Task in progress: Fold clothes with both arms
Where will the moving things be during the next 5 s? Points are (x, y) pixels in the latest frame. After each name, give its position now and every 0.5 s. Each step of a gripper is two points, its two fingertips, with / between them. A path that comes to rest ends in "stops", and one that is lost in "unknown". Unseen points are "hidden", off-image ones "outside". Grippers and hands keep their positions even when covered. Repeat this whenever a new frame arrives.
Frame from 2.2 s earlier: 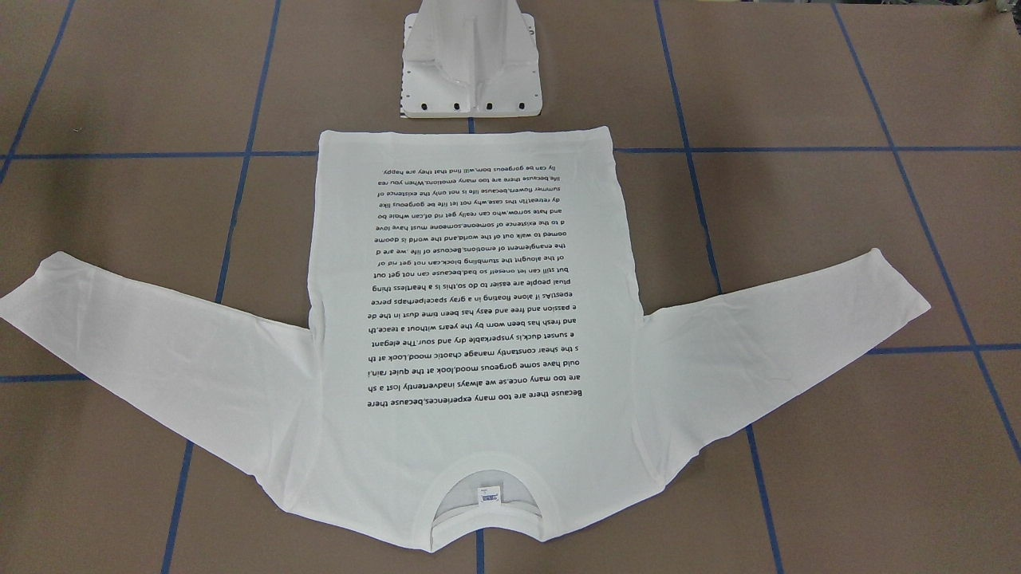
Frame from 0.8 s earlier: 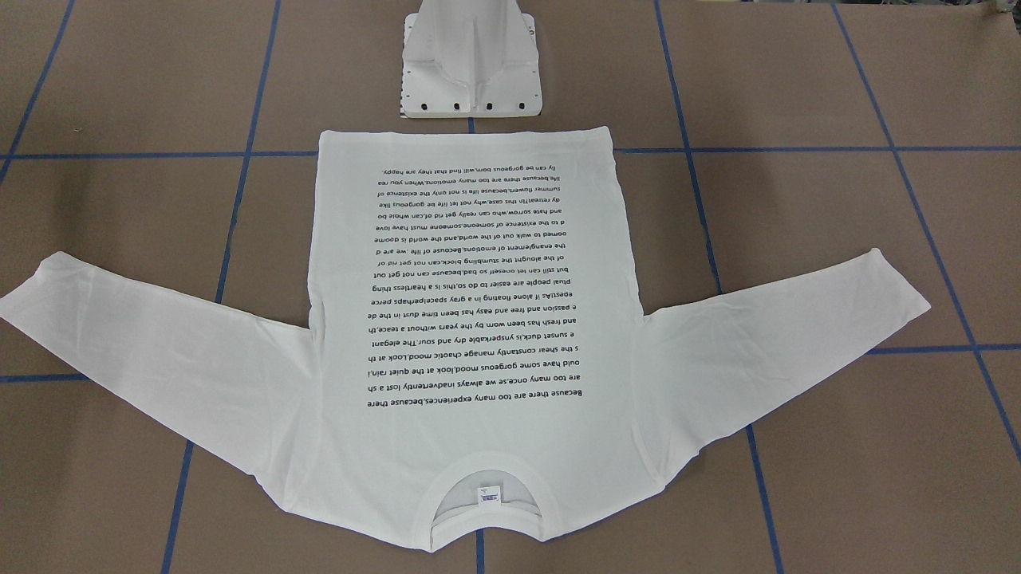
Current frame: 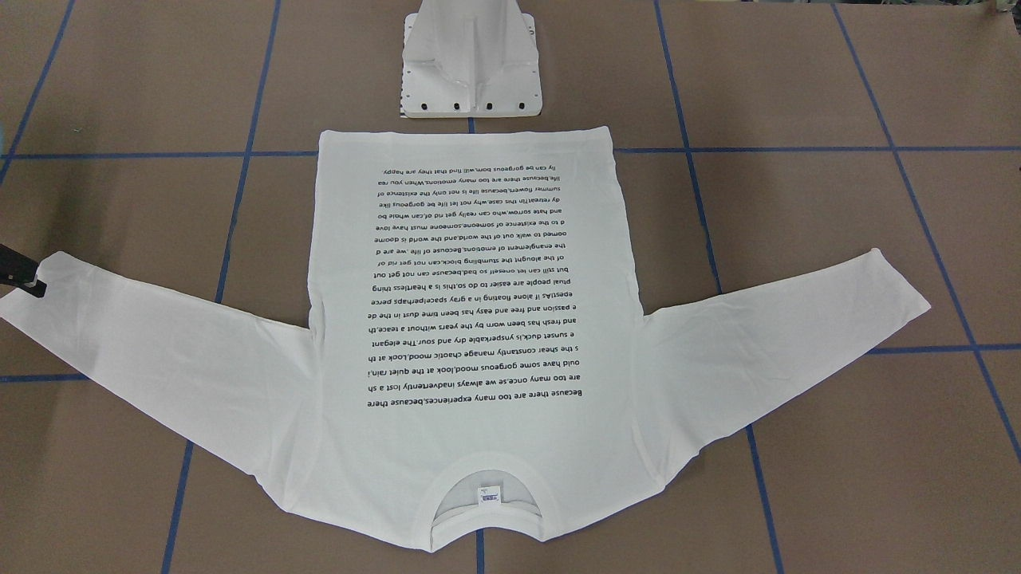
white long-sleeved shirt with black text: (466, 343) (466, 343) (466, 343) (466, 343) (467, 343) (473, 343) (495, 343) (511, 343) stops
robot's right gripper: (41, 291)/outside (36, 301)/outside (29, 300)/outside (16, 302)/(2, 302) (38, 303)/(37, 303) (184, 322)/(183, 322) (387, 332)/(386, 332) (560, 296)/(559, 296) (610, 261)/(609, 261) (623, 275)/(621, 275) (661, 286)/(633, 287)

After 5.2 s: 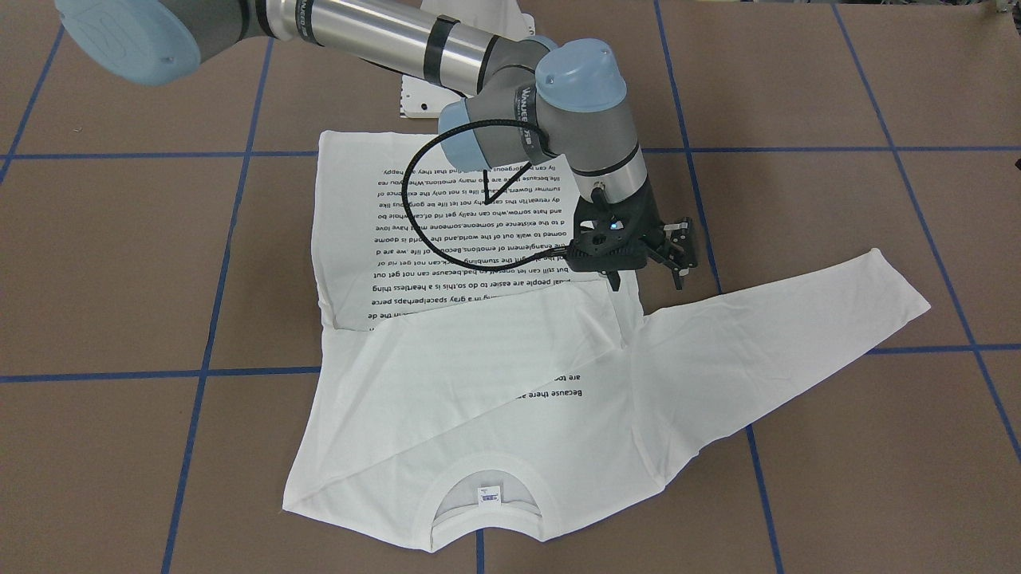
robot's left gripper: outside outside/(976, 219) (1005, 287)/(951, 265) (998, 308)/(947, 286) (1013, 307)/(959, 289) (944, 314)/(899, 301) (926, 310)/(888, 300) (932, 310)/(894, 301) stops
robot's right gripper: (674, 289)/(626, 290) (586, 319)/(524, 315) (399, 324)/(347, 316) (333, 311)/(285, 304) (309, 314)/(263, 307) (277, 302)/(233, 296) (268, 297)/(225, 291) stops

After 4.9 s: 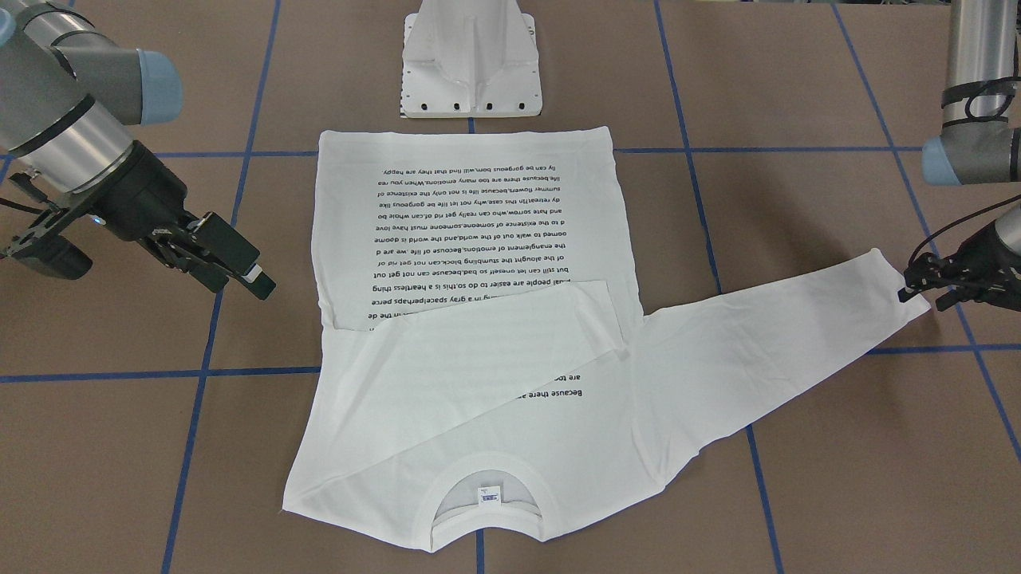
white long-sleeved shirt with black text: (514, 341) (514, 341) (514, 341) (512, 341) (511, 341) (501, 341) (491, 341) (481, 340) stops
robot's left gripper: (937, 307)/(901, 298) (933, 307)/(898, 298) (929, 306)/(897, 298) (911, 306)/(910, 306) (883, 303)/(882, 303) (765, 278)/(764, 278) (566, 265)/(564, 265) (411, 266)/(410, 265) (340, 269)/(338, 269) (335, 270)/(326, 268) (363, 276)/(314, 268)
robot's right gripper: (269, 294)/(225, 289) (267, 294)/(223, 288) (264, 293)/(220, 287) (263, 289)/(220, 284) (264, 287)/(221, 282) (225, 294)/(177, 293) (100, 308)/(50, 310) (69, 315)/(20, 316) (62, 316)/(14, 315) (59, 317)/(10, 315) (85, 314)/(38, 310)

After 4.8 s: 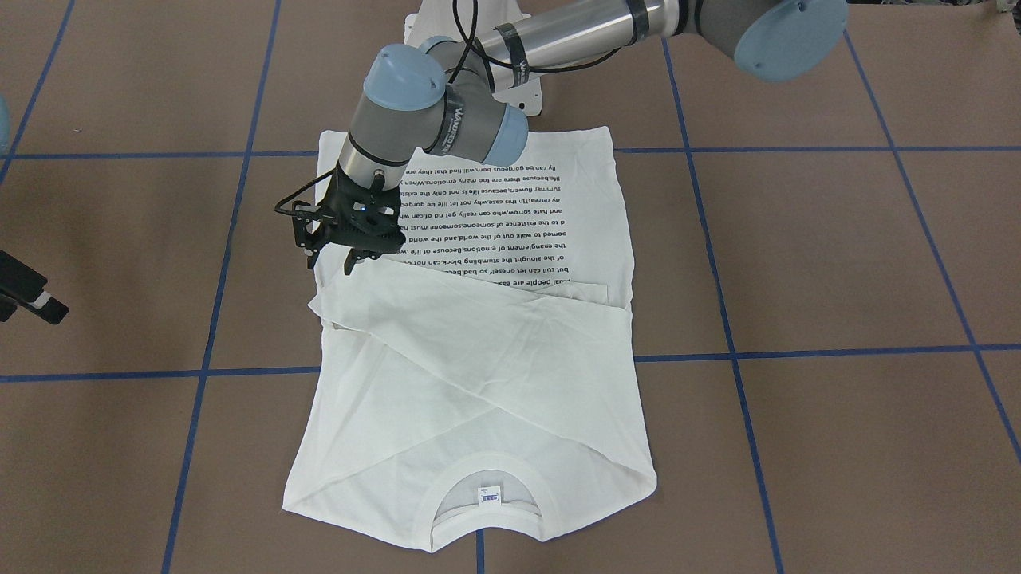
robot's left gripper: (339, 271)/(318, 268) (428, 274)/(379, 264) (560, 268)/(516, 254) (623, 269)/(580, 258) (631, 266)/(588, 255) (633, 264)/(590, 254) (633, 264)/(590, 254) (636, 264)/(593, 255) (637, 263)/(594, 253) (637, 254)/(596, 247) (624, 201)/(590, 201)
robot's right gripper: (61, 317)/(13, 315) (175, 292)/(130, 285) (325, 199)/(286, 191) (368, 153)/(331, 142) (364, 147)/(331, 136) (345, 151)/(313, 139) (345, 148)/(315, 137) (345, 146)/(317, 136) (337, 143)/(327, 140) (331, 135)/(330, 134) (333, 129)/(331, 128)

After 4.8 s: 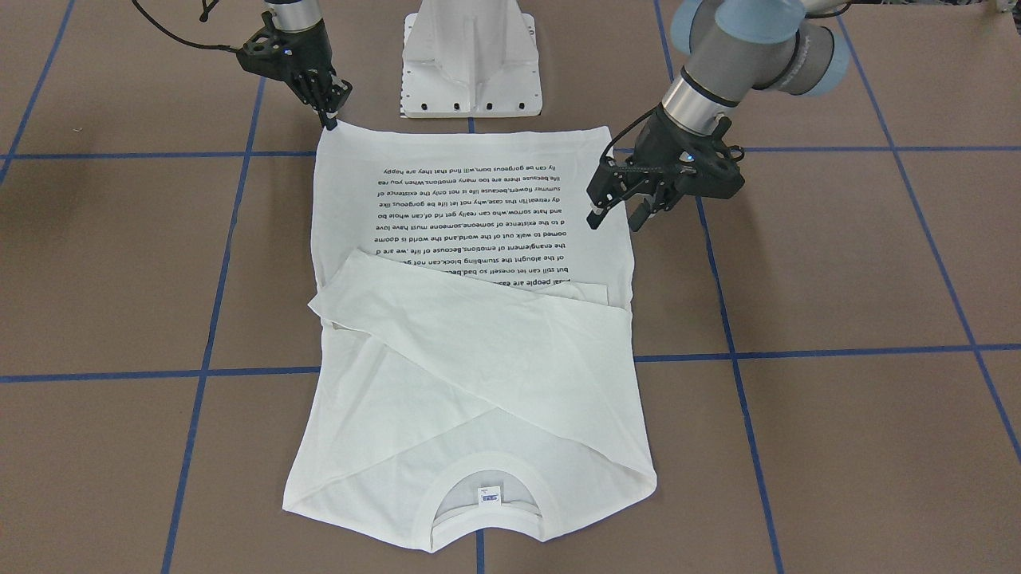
white long-sleeved shirt with black text: (474, 336) (474, 336) (474, 336) (474, 336) (474, 332) (474, 324) (474, 315) (474, 308) (475, 319) (476, 338) (478, 357)
robot's left gripper: (630, 229)/(592, 226) (614, 171)/(583, 174) (613, 147)/(583, 154) (616, 137)/(587, 146) (611, 129)/(586, 138) (601, 132)/(598, 133) (587, 110)/(587, 110) (577, 86)/(577, 86) (596, 121)/(595, 121) (637, 233)/(637, 233) (665, 324)/(664, 324)
robot's right gripper: (332, 130)/(331, 129) (332, 129)/(331, 128) (334, 128)/(332, 128) (335, 128)/(333, 128) (336, 127)/(334, 127) (336, 127)/(335, 126) (336, 118)/(334, 117) (322, 101)/(321, 100) (335, 147)/(334, 146) (327, 230)/(325, 230) (303, 335)/(301, 333)

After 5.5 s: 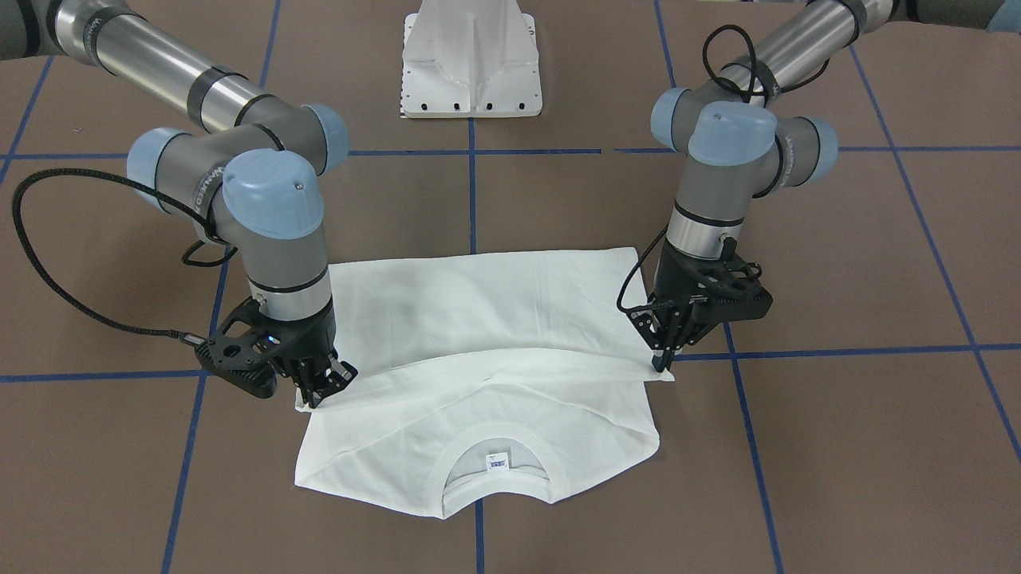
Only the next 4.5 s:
robot's left gripper: (661, 380)/(660, 380) (663, 409)/(663, 409) (663, 414)/(662, 414) (659, 415)/(659, 415) (666, 419)/(664, 419) (696, 428)/(674, 431) (714, 432)/(691, 436) (721, 434)/(699, 439) stops
robot's right gripper: (316, 418)/(314, 417) (308, 447)/(306, 446) (301, 451)/(299, 450) (292, 455)/(290, 454) (297, 459)/(289, 454) (328, 438)/(290, 412) (333, 337)/(300, 313) (333, 304)/(303, 279) (329, 299)/(313, 287) (314, 282)/(314, 282)

